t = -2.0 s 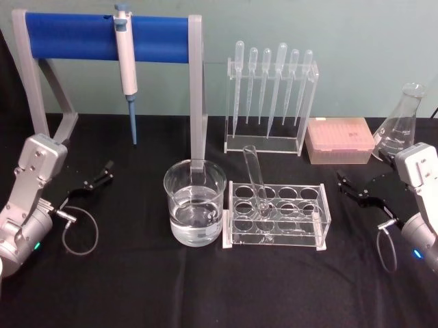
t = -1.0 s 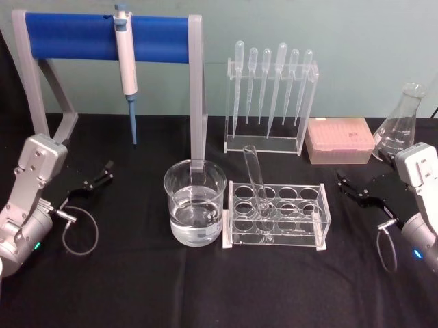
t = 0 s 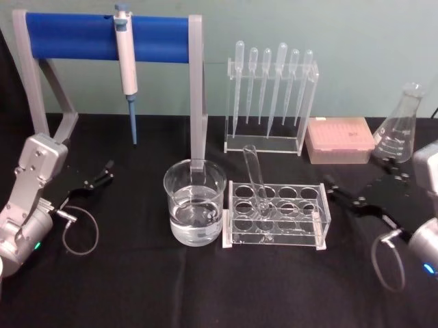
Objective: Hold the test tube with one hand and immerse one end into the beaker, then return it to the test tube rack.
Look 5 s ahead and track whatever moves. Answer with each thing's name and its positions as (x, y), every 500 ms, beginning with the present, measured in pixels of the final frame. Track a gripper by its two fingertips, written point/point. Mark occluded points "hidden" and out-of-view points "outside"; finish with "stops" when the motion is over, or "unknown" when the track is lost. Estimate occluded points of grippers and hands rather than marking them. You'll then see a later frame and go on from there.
glass test tube: (259, 192) (259, 192) (259, 192) (259, 192) (263, 181) (275, 151) (285, 130) stops
robot's right gripper: (330, 182)/(371, 158) (264, 198)/(294, 164) (241, 193)/(268, 159) (238, 187)/(258, 163) (248, 175)/(256, 167) (269, 125)/(278, 118) (279, 112)/(289, 106) stops

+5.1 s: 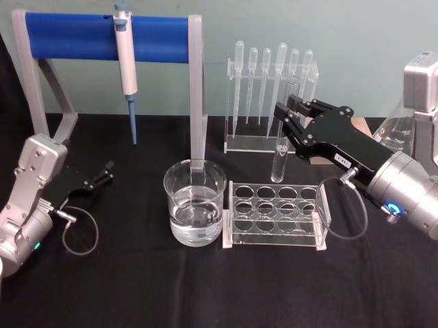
glass test tube: (285, 130) (285, 130) (285, 130) (285, 130) (285, 130) (285, 130) (257, 133) (223, 137) (195, 147) (197, 174) (199, 177)
robot's right gripper: (279, 112)/(288, 105) (279, 112)/(288, 105) (279, 112)/(288, 105) (279, 112)/(288, 105) (279, 112)/(288, 105) (279, 112)/(288, 105) (266, 98)/(275, 91) (198, 93)/(207, 86) (185, 134)/(193, 127) (189, 160)/(197, 153) (191, 160)/(199, 154)

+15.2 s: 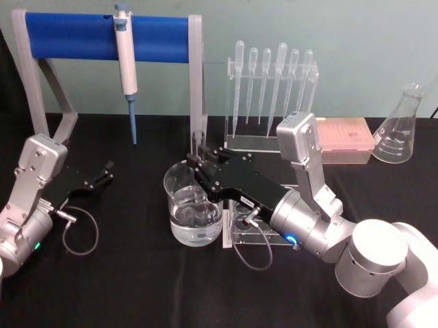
glass test tube: (199, 177) (199, 177) (199, 177) (199, 177) (197, 168) (204, 146) (243, 133) (281, 158) (273, 165) (263, 172) (259, 187)
robot's right gripper: (191, 161)/(199, 154) (191, 161)/(199, 154) (191, 161)/(199, 154) (191, 161)/(199, 154) (191, 161)/(199, 154) (186, 123)/(195, 115) (250, 106)/(261, 98) (278, 145)/(288, 138) (265, 146)/(274, 140) (252, 155)/(261, 149) (241, 171)/(251, 163)

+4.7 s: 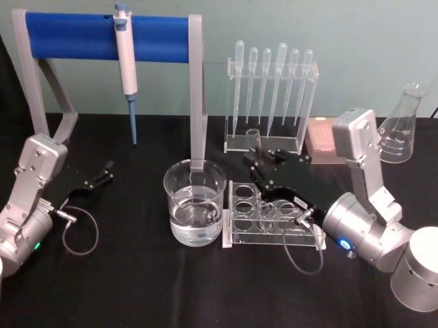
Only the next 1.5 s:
glass test tube: (260, 177) (258, 193) stops
robot's right gripper: (247, 161)/(256, 155) (237, 176)/(254, 164) (277, 200)/(313, 181) (352, 199)/(397, 188)

